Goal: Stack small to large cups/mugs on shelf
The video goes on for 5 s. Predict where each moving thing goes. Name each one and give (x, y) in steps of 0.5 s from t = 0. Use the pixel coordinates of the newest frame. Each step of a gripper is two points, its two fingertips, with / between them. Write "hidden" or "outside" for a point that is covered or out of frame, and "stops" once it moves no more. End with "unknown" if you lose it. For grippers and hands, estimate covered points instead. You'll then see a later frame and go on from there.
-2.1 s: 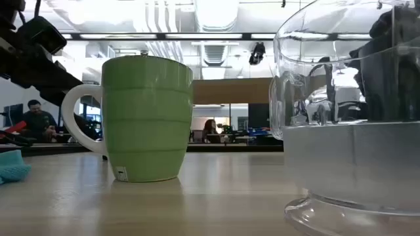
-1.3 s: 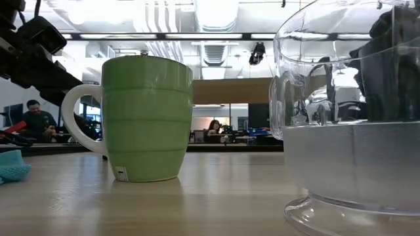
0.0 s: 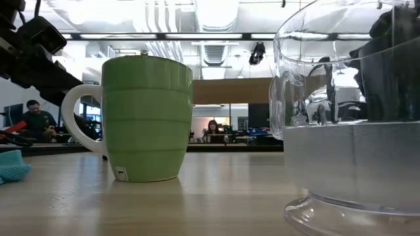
robot's left gripper: (75, 91)/(75, 91) (75, 91)/(75, 91) (84, 86)/(84, 86) (93, 18)/(93, 18) outside outside outside outside outside outside outside
robot's right gripper: (348, 56)/(344, 61) (345, 56)/(341, 60) (338, 46)/(335, 52) outside/(336, 3) outside outside outside outside outside outside outside

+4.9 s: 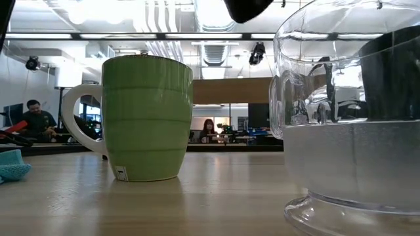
clear glass mug: (360, 119) (360, 119) (360, 119) (356, 119) (348, 119) (346, 113) (325, 69) (249, 9) (173, 24) (167, 56) (168, 66)
robot's left gripper: outside outside (349, 1)/outside (325, 46)/(331, 27) (313, 74)/(318, 59) (312, 91)/(317, 77) (319, 65)/(319, 64) outside (179, 24)/(179, 24) (170, 52)/(170, 52) (172, 63)/(172, 63)

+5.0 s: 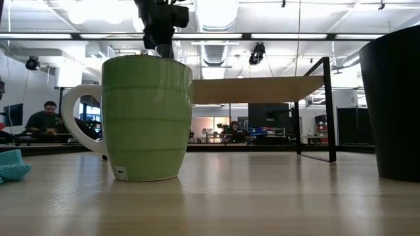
robot's left gripper: (172, 63)/(172, 63) (171, 65)/(172, 64) (172, 59)/(174, 58) (170, 12)/(171, 8) outside outside outside stops
robot's right gripper: outside outside outside outside outside outside outside (151, 40)/(137, 47) (166, 54)/(155, 57) (179, 68)/(168, 70) (193, 82)/(181, 83)

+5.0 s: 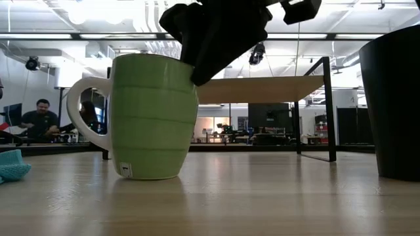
green mug with white handle: (144, 116) (151, 115) (149, 59) (202, 28) (212, 38) (219, 46) (220, 52) (220, 57) stops
robot's right gripper: (193, 82)/(181, 83) (175, 76)/(174, 76) (147, 6)/(147, 7) outside (216, 7)/(216, 7) (217, 24)/(217, 24) (216, 31)/(216, 31) (214, 38)/(214, 38) (214, 38)/(214, 39) (213, 37)/(214, 40) (220, 17)/(221, 21)

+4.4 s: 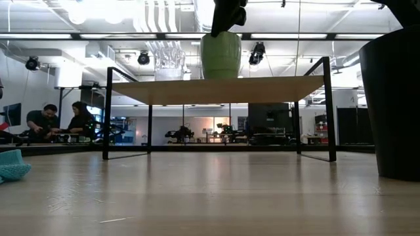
tall black cup: (399, 104) (399, 104) (399, 104) (399, 104) (399, 104) (399, 104) (399, 104) (397, 105) (345, 64) (281, 13) (266, 12)
robot's right gripper: (213, 37)/(215, 40) (216, 26)/(217, 29) outside outside outside outside outside outside outside outside outside

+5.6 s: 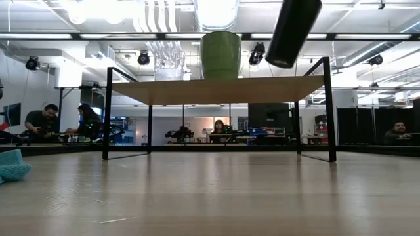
tall black cup: (293, 30) (294, 43) (295, 44) (286, 43) (277, 48) (274, 40) (276, 39) (280, 40) (285, 41) (288, 42) (282, 47)
robot's left gripper: outside outside outside outside (245, 8)/(247, 2) (246, 7)/(248, 1) (255, 22)/(258, 16) (257, 23)/(259, 17) (260, 32)/(263, 26) (259, 31)/(262, 25) (254, 27)/(257, 22)
robot's right gripper: (301, 0)/(301, 0) (302, 18)/(302, 18) (302, 18)/(302, 18) (293, 16)/(293, 16) (286, 25)/(286, 25) (281, 8)/(281, 8) (283, 12)/(283, 12) (282, 12)/(282, 12) (283, 12)/(283, 12) (282, 14)/(282, 14) (278, 21)/(278, 21)

